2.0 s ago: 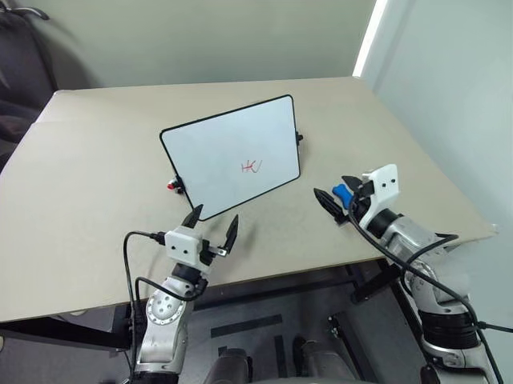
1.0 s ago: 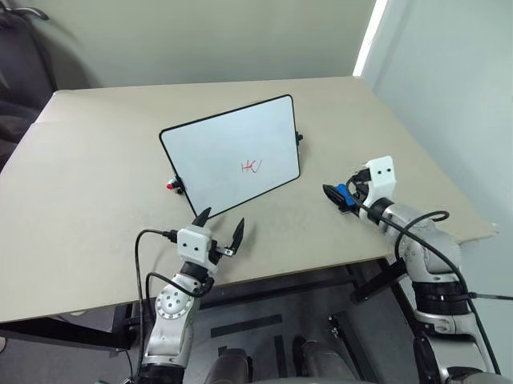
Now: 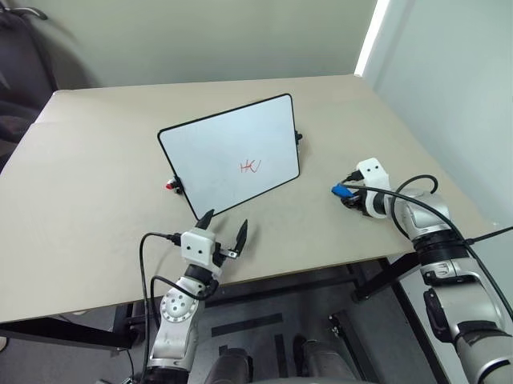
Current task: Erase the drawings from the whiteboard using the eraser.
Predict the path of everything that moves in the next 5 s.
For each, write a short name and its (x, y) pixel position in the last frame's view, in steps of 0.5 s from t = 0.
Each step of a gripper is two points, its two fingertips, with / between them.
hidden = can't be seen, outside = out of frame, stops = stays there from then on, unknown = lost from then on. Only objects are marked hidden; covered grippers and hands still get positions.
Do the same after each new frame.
blue eraser: (344, 195) (336, 182) (269, 163) (260, 171) (253, 177) (258, 153) (255, 173) (260, 164) (255, 157) (244, 163) (242, 173)
left gripper: (214, 209)/(247, 219) (213, 210)/(246, 220) (212, 210)/(244, 221) (208, 211)/(242, 220) (205, 211)/(240, 220) stops
right gripper: (340, 198)/(351, 190) (333, 186)/(344, 178) (265, 169)/(277, 160) (257, 175)/(268, 167) (251, 181)/(261, 173) (255, 158)/(265, 150) (252, 178)/(263, 169) (257, 170)/(268, 161) (252, 163)/(263, 154) (242, 169)/(252, 160) (240, 178)/(250, 169)

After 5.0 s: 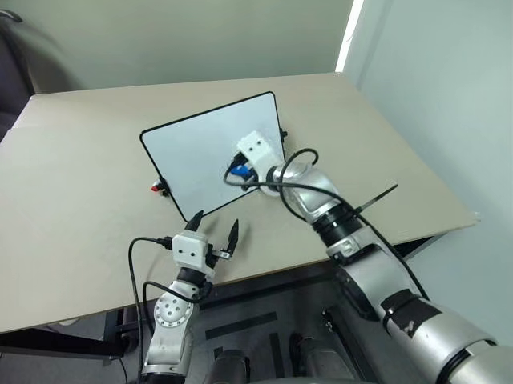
blue eraser: (242, 173) (244, 173) (247, 171) (251, 169) (257, 169) (241, 171) (247, 176) (251, 170) (239, 180) (245, 173) (278, 177)
right gripper: (240, 178)/(250, 169) (241, 178)/(252, 169) (244, 176)/(255, 167) (247, 175)/(258, 166) (253, 174)/(265, 166) (238, 176)/(248, 168) (244, 182)/(254, 173) (248, 176)/(258, 167) (236, 185)/(246, 176) (242, 178)/(252, 169) (275, 183)/(285, 174)

